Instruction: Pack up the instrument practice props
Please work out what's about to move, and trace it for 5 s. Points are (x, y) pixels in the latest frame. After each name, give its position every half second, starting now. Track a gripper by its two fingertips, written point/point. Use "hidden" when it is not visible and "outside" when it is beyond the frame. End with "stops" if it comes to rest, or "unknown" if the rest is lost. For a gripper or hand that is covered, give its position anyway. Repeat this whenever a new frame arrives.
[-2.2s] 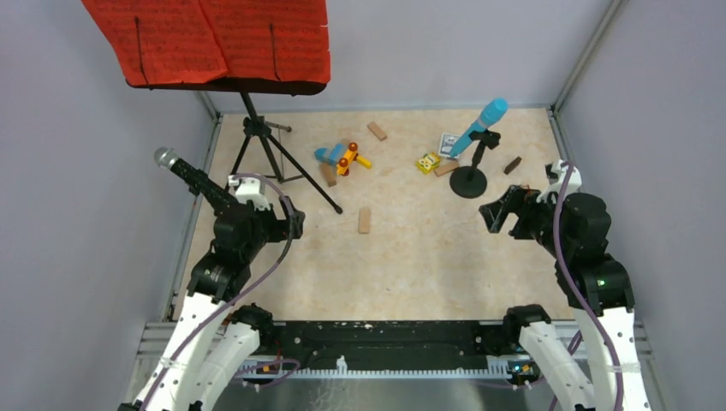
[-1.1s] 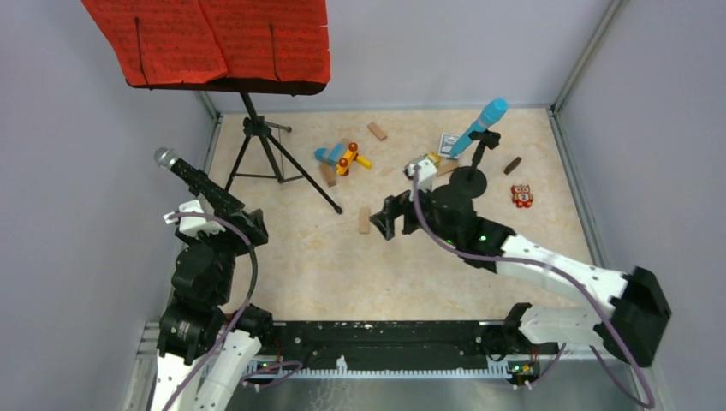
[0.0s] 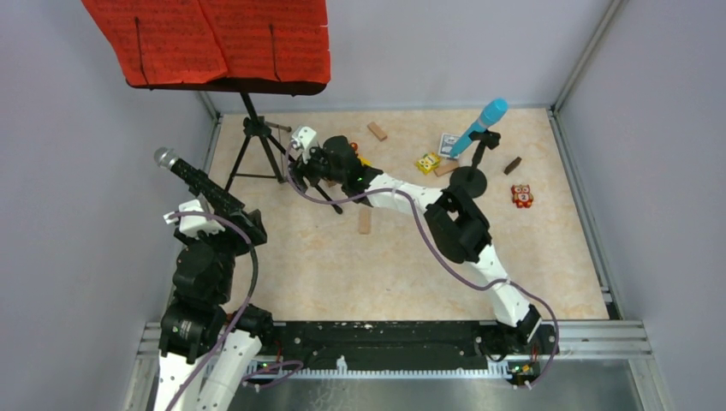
black perforated tripod music stand: (229, 91) (229, 91) (232, 91) (234, 91) (234, 91) (234, 91) (234, 91) (234, 91) (247, 93) (285, 97) (327, 102)
red sheet of music: (157, 37) (157, 37) (160, 38) (161, 39) (161, 39) (161, 39) (161, 39) (161, 39) (173, 41) (213, 45) (259, 51)
red sheet of music: (270, 37) (270, 37) (273, 37) (275, 37) (275, 37) (275, 37) (275, 37) (275, 38) (288, 40) (333, 43) (386, 47)
black microphone on round-base stand: (208, 193) (208, 193) (208, 193) (208, 193) (208, 193) (208, 193) (208, 193) (208, 193) (212, 196) (220, 203) (224, 207)
robot's right gripper: (286, 178)/(297, 162) (297, 180)/(307, 167) (314, 185)/(324, 172) (330, 178)/(341, 165) (324, 205)/(325, 178) (318, 186)/(323, 164) (302, 184)/(311, 162) (298, 179)/(301, 175) (304, 183)/(306, 181) (340, 185)/(341, 183) (373, 196)/(374, 193)

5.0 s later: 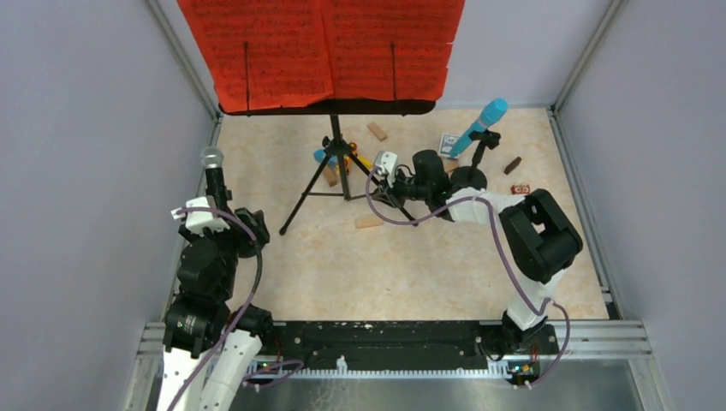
black perforated tripod music stand: (330, 102) (340, 103) (350, 104) stops
red sheet of music: (263, 51) (274, 52) (285, 54) (289, 54) (289, 54) (292, 54) (308, 56) (301, 69) stops
red sheet of music: (390, 48) (404, 48) (417, 49) (423, 49) (423, 49) (425, 49) (431, 49) (427, 60) (425, 68) (425, 65) (430, 57)
robot's left gripper: (224, 220)/(260, 209) (226, 219)/(261, 210) (225, 198)/(263, 195) (243, 145)/(282, 154) (266, 113)/(302, 126) (271, 90)/(307, 105) (309, 62)/(337, 81) (285, 59)/(319, 82) (284, 58)/(317, 84) stops
robot's right gripper: (374, 196)/(375, 194) (392, 203)/(394, 196) (401, 194)/(414, 172) (432, 195)/(449, 179) (442, 171)/(456, 155) (443, 148)/(460, 137) (434, 127)/(449, 120) (428, 115)/(438, 106) (415, 121)/(420, 99) (394, 139)/(401, 99) (354, 101)/(362, 68)

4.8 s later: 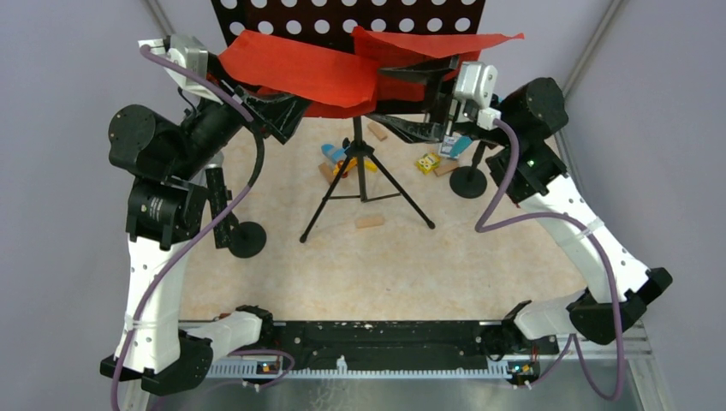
red sheet of music: (299, 73) (304, 72) (308, 65) (306, 65) (304, 66) (348, 115) (391, 163) (425, 198) (461, 225) (489, 233) (493, 234)
red sheet of music: (431, 59) (429, 51) (431, 46) (431, 45) (431, 45) (426, 70) (421, 92) stops
robot's left gripper: (282, 60)/(315, 87) (279, 60)/(313, 86) (251, 80)/(292, 96) (270, 81)/(302, 84) (283, 78)/(283, 78) (277, 81)/(277, 81) (267, 82)/(288, 87) (237, 107)/(279, 115) (239, 158)/(277, 162) (247, 165)/(284, 170) (258, 164)/(294, 172)
robot's right gripper: (366, 113)/(374, 75) (343, 72)/(344, 65) (341, 56)/(341, 56) (342, 52)/(342, 52) (341, 54)/(341, 54) (377, 64)/(377, 64) (431, 172)/(431, 172) (452, 199)/(452, 199) (500, 209)/(500, 209) (522, 214)/(530, 220) (535, 181)/(553, 192)

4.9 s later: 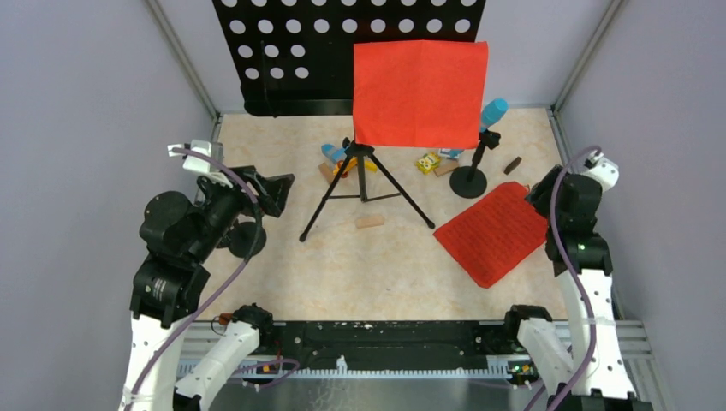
red sheet of music: (420, 93) (420, 93) (420, 93) (420, 93) (425, 79) (429, 69) (427, 54) (427, 47) (427, 47) (427, 47) (457, 49)
robot's left gripper: (257, 165)/(293, 172) (271, 151)/(305, 164) (274, 140)/(308, 157) (276, 139)/(310, 156) (281, 143)/(313, 159) (300, 126)/(328, 147) (337, 105)/(360, 130) (408, 96)/(435, 119) (410, 80)/(441, 89) (435, 79)/(441, 80) (437, 80)/(437, 80)
robot's right gripper: (537, 185)/(555, 197) (507, 150)/(526, 143) (489, 133)/(512, 112) (464, 115)/(491, 86) (465, 82)/(497, 40) (455, 55)/(466, 32) (465, 34)/(465, 34) (469, 22)/(469, 22) (469, 22)/(469, 22) (468, 25)/(468, 25) (495, 16)/(495, 16)

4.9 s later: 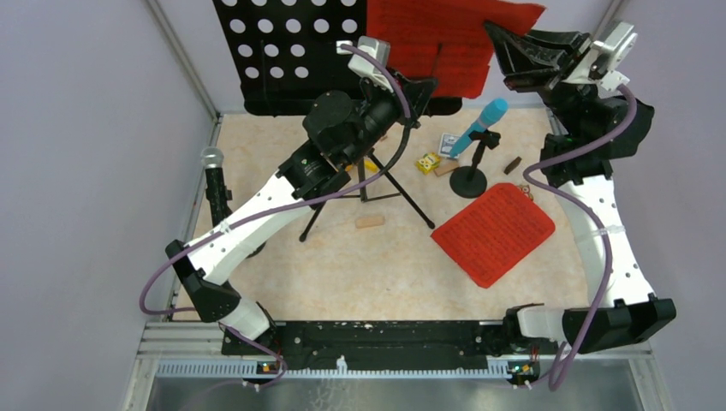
red sheet of music: (442, 45) (572, 75) (512, 176) (494, 221) (500, 226) (507, 227) stops
robot's left gripper: (438, 79)/(438, 79) (432, 85)/(432, 85) (410, 85)/(437, 100) (355, 117)/(389, 141) (322, 180)/(350, 200) (335, 180)/(357, 196) (345, 186)/(359, 204) (355, 182)/(377, 194) (325, 198)/(354, 207) (327, 209)/(358, 219) (311, 179)/(341, 184)
robot's right gripper: (484, 22)/(484, 22) (615, 72)/(615, 72) (544, 177)/(544, 177) (512, 207)/(512, 207) (520, 207)/(534, 216) (536, 192)/(563, 212) (540, 192)/(570, 212) (528, 192)/(559, 208) (476, 205)/(502, 206) (409, 227)/(429, 217) (390, 218)/(413, 213)

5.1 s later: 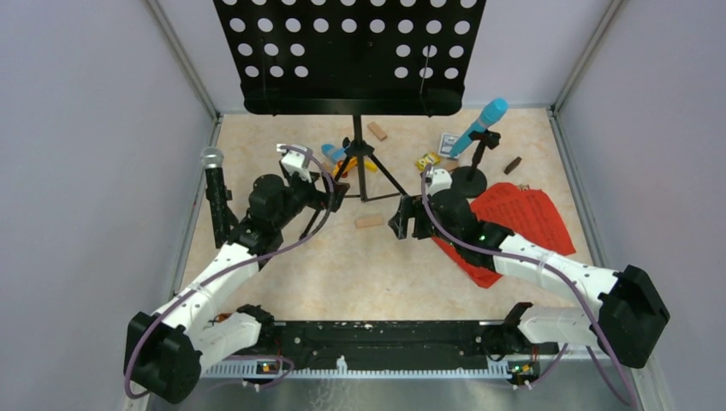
black perforated tripod music stand: (354, 104) (354, 104) (313, 110) (337, 116) (322, 119) (338, 121) (362, 125) (356, 132) stops
blue and orange toy car: (339, 159) (339, 159) (333, 169) (327, 178) (326, 179) (326, 180) (326, 181) (326, 181) (326, 181) (326, 181) hidden
brown wooden block: (327, 173) hidden hidden (314, 184) (312, 188) (312, 189) (313, 190) (313, 190) (313, 190) hidden hidden
robot's left gripper: (320, 174)/(348, 184) (337, 185)/(349, 190) (337, 196)/(341, 197) (350, 207)/(354, 208) (344, 211)/(360, 217) (365, 210)/(390, 221) (383, 218)/(410, 231) (358, 241)/(384, 253) (324, 219)/(352, 220) (324, 202)/(352, 199) (322, 189)/(347, 179)
robot's right gripper: (390, 221)/(414, 217) (393, 225)/(417, 221) (398, 208)/(420, 207) (386, 199)/(403, 197) (380, 184)/(394, 183) (376, 170)/(390, 169) (386, 173)/(402, 171) (406, 190)/(423, 186) (416, 209)/(430, 203) (466, 122)/(476, 137) (477, 112)/(485, 132)

